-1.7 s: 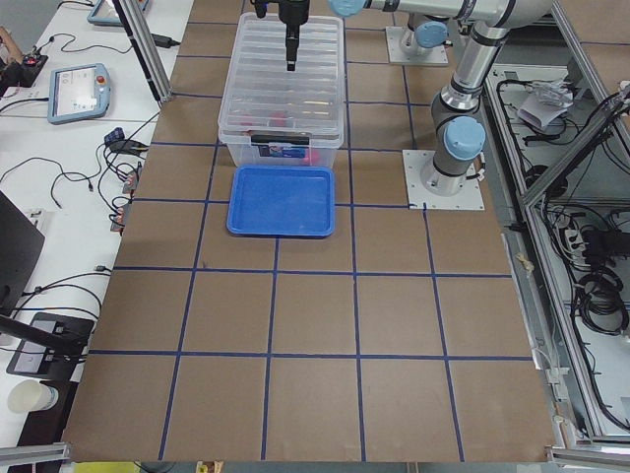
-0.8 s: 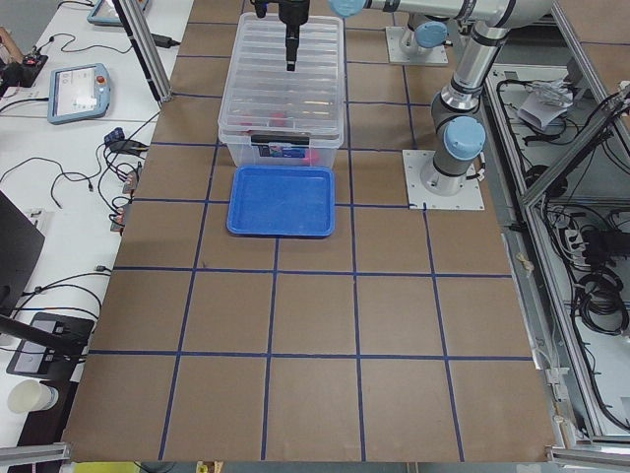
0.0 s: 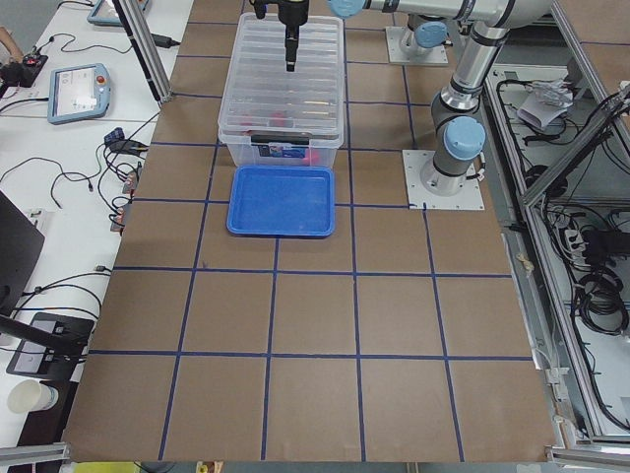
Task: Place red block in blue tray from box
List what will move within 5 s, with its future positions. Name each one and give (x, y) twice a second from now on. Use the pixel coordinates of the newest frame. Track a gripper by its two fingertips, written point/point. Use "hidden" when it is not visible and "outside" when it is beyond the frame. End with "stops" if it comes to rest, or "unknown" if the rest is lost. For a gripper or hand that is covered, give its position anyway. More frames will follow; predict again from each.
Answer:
clear plastic box lid: (285, 72) (285, 72) (285, 72) (286, 69) (287, 62) (287, 56) (288, 48) (289, 40) (289, 34) stops
robot's left gripper: (290, 73)/(291, 54) (290, 74)/(291, 55) (290, 73)/(291, 54) (290, 74)/(291, 54) (290, 74)/(291, 55) (290, 76)/(291, 57) (290, 79)/(291, 60) (288, 80)/(290, 61) (277, 94)/(279, 75) (274, 102)/(276, 82) (275, 113)/(277, 94)
robot's right gripper: (294, 2)/outside (290, 16)/(294, 4) (288, 22)/(293, 9) (288, 23)/(292, 10) (286, 18)/(291, 5) (286, 12)/outside (286, 5)/outside outside outside stops

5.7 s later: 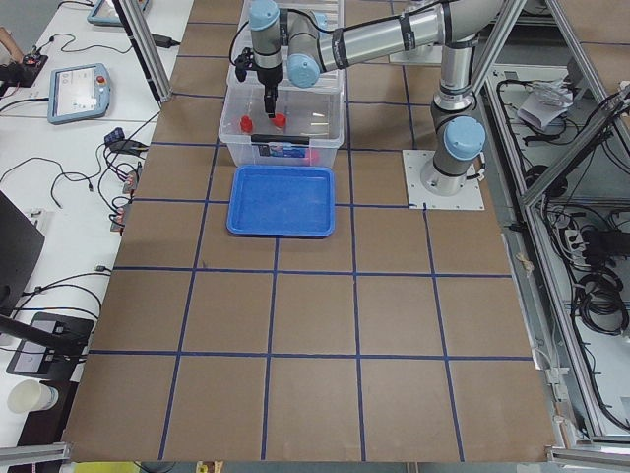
red block: hidden hidden hidden hidden hidden hidden hidden hidden (272, 96) (272, 113) (272, 139)
robot's left gripper: (272, 119)/(275, 99) (271, 121)/(274, 101) (269, 125)/(271, 106) (268, 135)/(271, 117) (271, 145)/(273, 127) (270, 153)/(273, 135) (270, 152)/(272, 138) (270, 143)/(271, 137) (266, 113)/(268, 106) (266, 87)/(267, 80) (260, 113)/(262, 105)

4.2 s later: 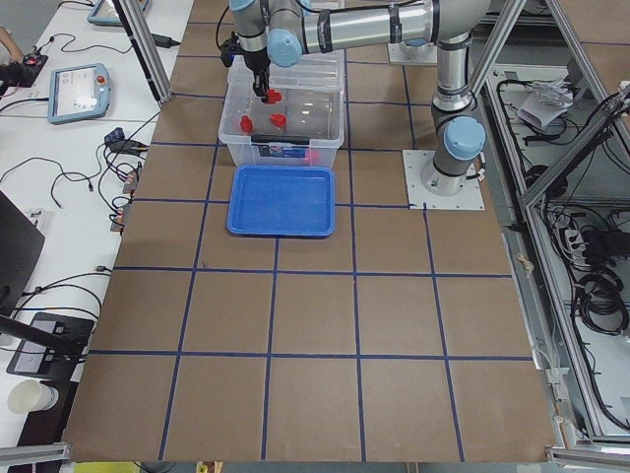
red block: (272, 96) (272, 121) (272, 147) (273, 173) (275, 189) (276, 201) (275, 204) stops
robot's left gripper: (266, 103)/(267, 95) (265, 88)/(267, 81) (260, 127)/(263, 119) (266, 178)/(269, 170) (272, 202)/(274, 193) (265, 198)/(270, 184) (259, 152)/(267, 129) (270, 91)/(274, 71) (288, 70)/(289, 51) stops

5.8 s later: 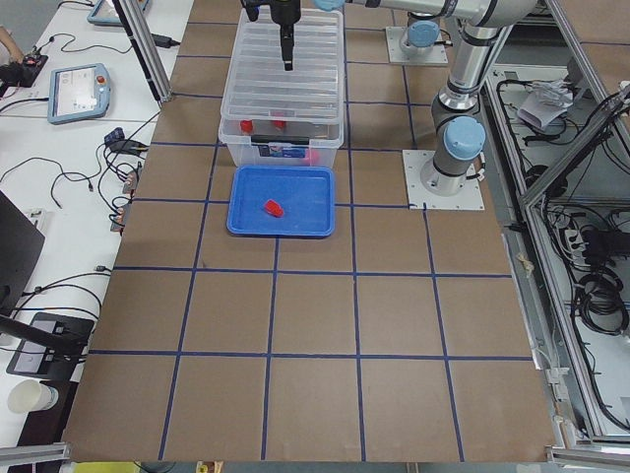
robot's right gripper: (296, 10)/outside (297, 15)/(300, 3) (297, 16)/(300, 4) (297, 17)/(299, 5) outside outside outside outside outside stops

